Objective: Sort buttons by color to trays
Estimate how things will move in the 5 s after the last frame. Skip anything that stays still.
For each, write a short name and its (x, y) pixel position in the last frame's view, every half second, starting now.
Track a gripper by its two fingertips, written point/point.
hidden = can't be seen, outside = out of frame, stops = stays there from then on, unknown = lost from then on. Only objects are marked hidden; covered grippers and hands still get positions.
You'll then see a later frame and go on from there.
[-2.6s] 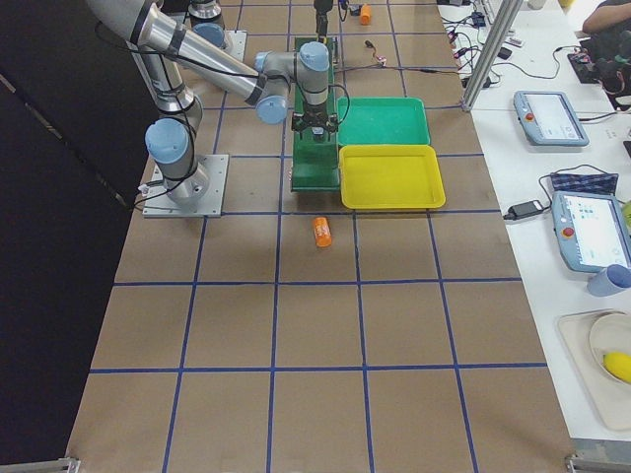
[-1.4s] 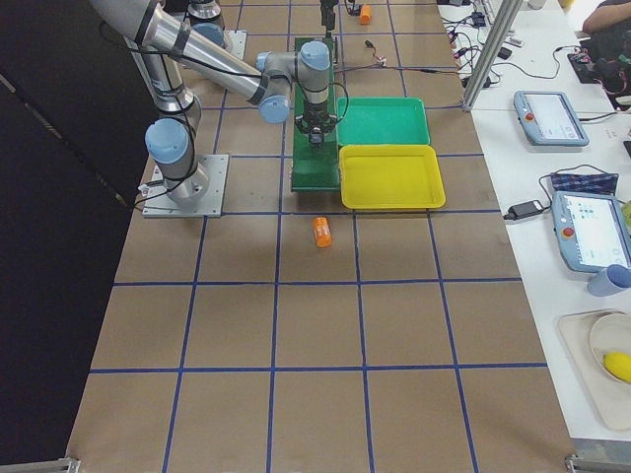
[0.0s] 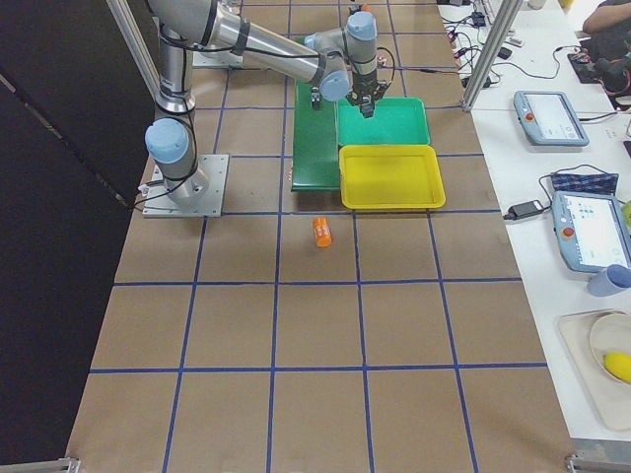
green push button: (367, 109) (366, 118) (365, 127) stops
green push button: (315, 98) (315, 102) (315, 107) hidden hidden hidden hidden (317, 127) (317, 129) stops
yellow push button: (354, 10) (354, 10) (354, 10) (354, 10) (354, 10) (354, 10) (354, 7) (354, 5) hidden hidden (337, 9)
robot's left gripper: outside/(352, 4) outside/(355, 7) (367, 5)/(353, 10) (362, 8)/(347, 11) (364, 7)/(348, 10) (363, 9)/(347, 12) (363, 11)/(347, 13) (362, 10)/(349, 13) (360, 2)/(348, 5) outside (338, 9)/(335, 15)
robot's right gripper: (361, 112)/(372, 109) (354, 114)/(374, 110) (342, 117)/(367, 113) (324, 132)/(350, 129) (313, 138)/(338, 136) (310, 140)/(335, 138) (305, 141)/(330, 140) (303, 141)/(328, 140) (302, 139)/(327, 139) stops

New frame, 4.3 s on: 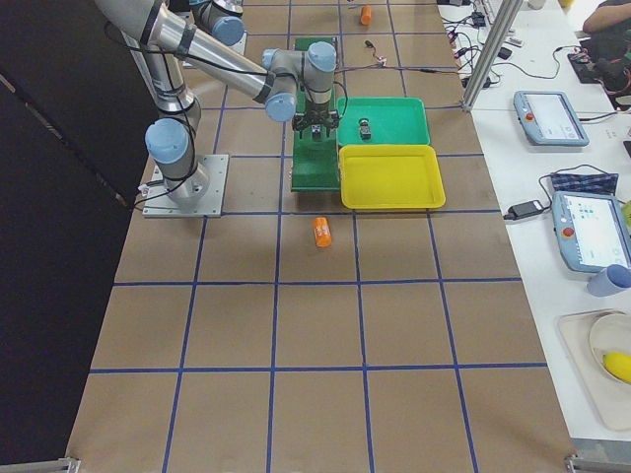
green push button: (317, 131) (317, 133) (326, 131) (339, 129) (360, 125) (356, 136) stops
yellow push button: hidden hidden hidden (317, 92) hidden hidden hidden (318, 106) hidden hidden hidden
yellow push button: hidden (339, 4) (333, 16) (327, 30) (321, 40) (320, 43) (320, 46) (320, 50) hidden hidden hidden
robot's left gripper: outside (343, 1)/(337, 7) (333, 17)/(333, 24) (322, 35)/(324, 44) (317, 39)/(319, 49) (318, 38)/(321, 47) (334, 22)/(337, 32) (361, 1)/(363, 12) outside/(372, 9) (368, 3)/(368, 13) (368, 5)/(368, 14)
robot's right gripper: (301, 137)/(326, 136) (301, 137)/(325, 135) (313, 138)/(324, 137) (336, 134)/(345, 132) (357, 126)/(366, 124) (349, 126)/(370, 121) (343, 126)/(368, 120) (336, 137)/(361, 132) (317, 141)/(343, 139) (310, 141)/(335, 140) (308, 137)/(334, 137)

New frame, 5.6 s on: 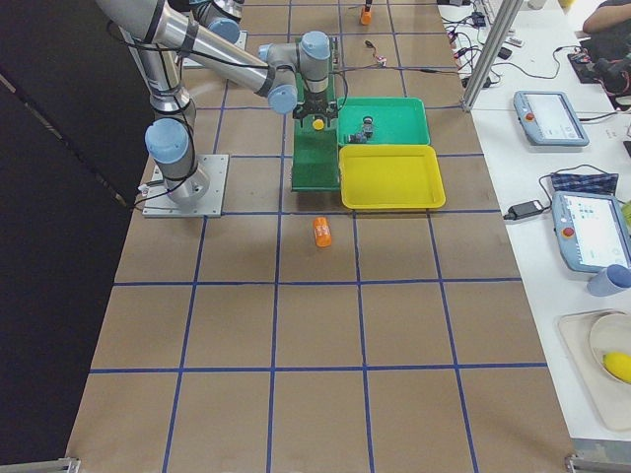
yellow push button: (318, 120) (322, 121) (326, 123) (335, 133) (351, 153) (362, 168) (364, 172) (366, 177) stops
plain orange cylinder: (366, 15) (366, 15) (366, 15) (366, 15) (366, 15) (360, 16) (342, 22) (323, 27) (318, 35) (316, 44) (315, 47)
robot's left gripper: (366, 5)/(366, 14) (366, 7)/(366, 15) (365, 9)/(365, 18) (366, 10)/(366, 18) (365, 14)/(365, 21) (365, 10)/(366, 18) (352, 5)/(353, 13) (323, 22)/(324, 31) (313, 41)/(313, 52) (316, 41)/(317, 52) (329, 19)/(330, 30)
robot's right gripper: (303, 127)/(327, 127) (304, 128)/(328, 128) (316, 129)/(326, 129) (340, 126)/(348, 124) (354, 148)/(363, 147) (355, 167)/(367, 166) (340, 159)/(364, 155) (321, 147)/(345, 142) (315, 147)/(340, 143) (314, 145)/(339, 143) (311, 144)/(336, 143)

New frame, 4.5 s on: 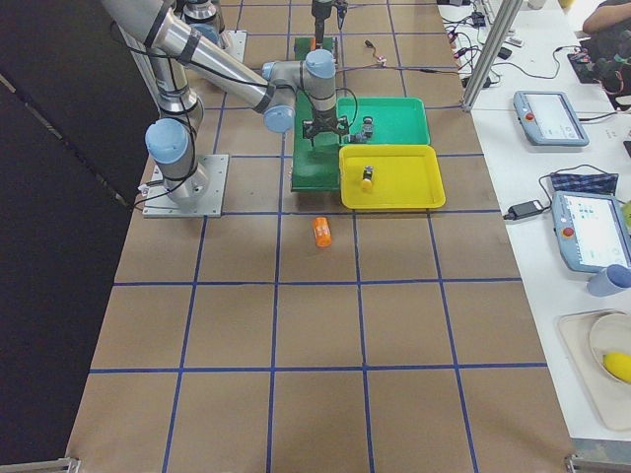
robot's left gripper: (317, 40)/(318, 51) (330, 16)/(331, 27) outside/(338, 3) outside outside outside outside outside outside outside outside
robot's right gripper: (314, 145)/(339, 143) (311, 144)/(336, 143) (311, 142)/(336, 141) (311, 142)/(336, 141) (311, 143)/(336, 141) (311, 143)/(336, 141) (310, 143)/(336, 141) (311, 142)/(335, 141) (308, 137)/(333, 134) (307, 134)/(332, 131) (312, 135)/(328, 133)

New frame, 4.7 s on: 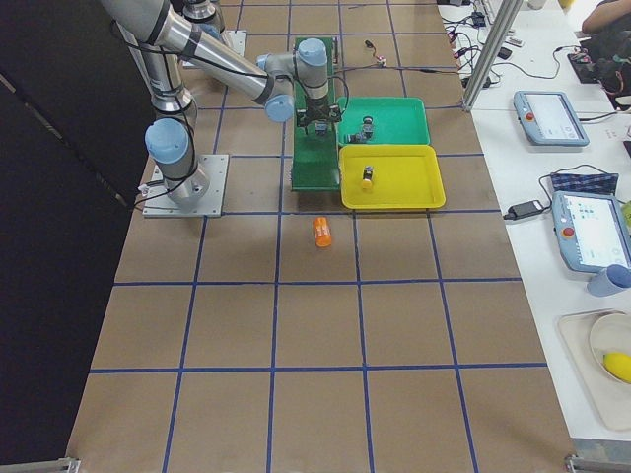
yellow push button: (320, 124) (328, 124) (336, 123) (345, 131) (356, 144) (362, 154) stops
plain orange cylinder: hidden hidden (315, 82) hidden hidden hidden hidden hidden hidden (315, 97) (315, 100)
robot's right gripper: (308, 134)/(332, 131) (315, 135)/(327, 134) (327, 132)/(338, 130) (343, 139)/(354, 137) (351, 151)/(362, 149) (349, 151)/(366, 148) (349, 140)/(375, 136) (347, 114)/(374, 111) (329, 80)/(359, 78) (313, 68)/(344, 66) (307, 65)/(338, 64)

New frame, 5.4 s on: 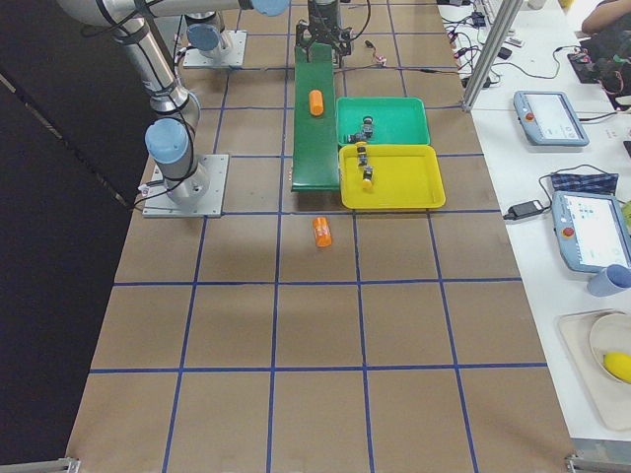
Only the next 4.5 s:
plain orange cylinder: (315, 102) (315, 105) (316, 109) (316, 112) (317, 116) (317, 119) (317, 123) (317, 127) (317, 130) (317, 133)
robot's right gripper: (311, 61)/(340, 67) (322, 56)/(337, 71) (325, 48)/(328, 67) (325, 48)/(326, 67) (325, 48)/(326, 67) (324, 51)/(324, 70) stops

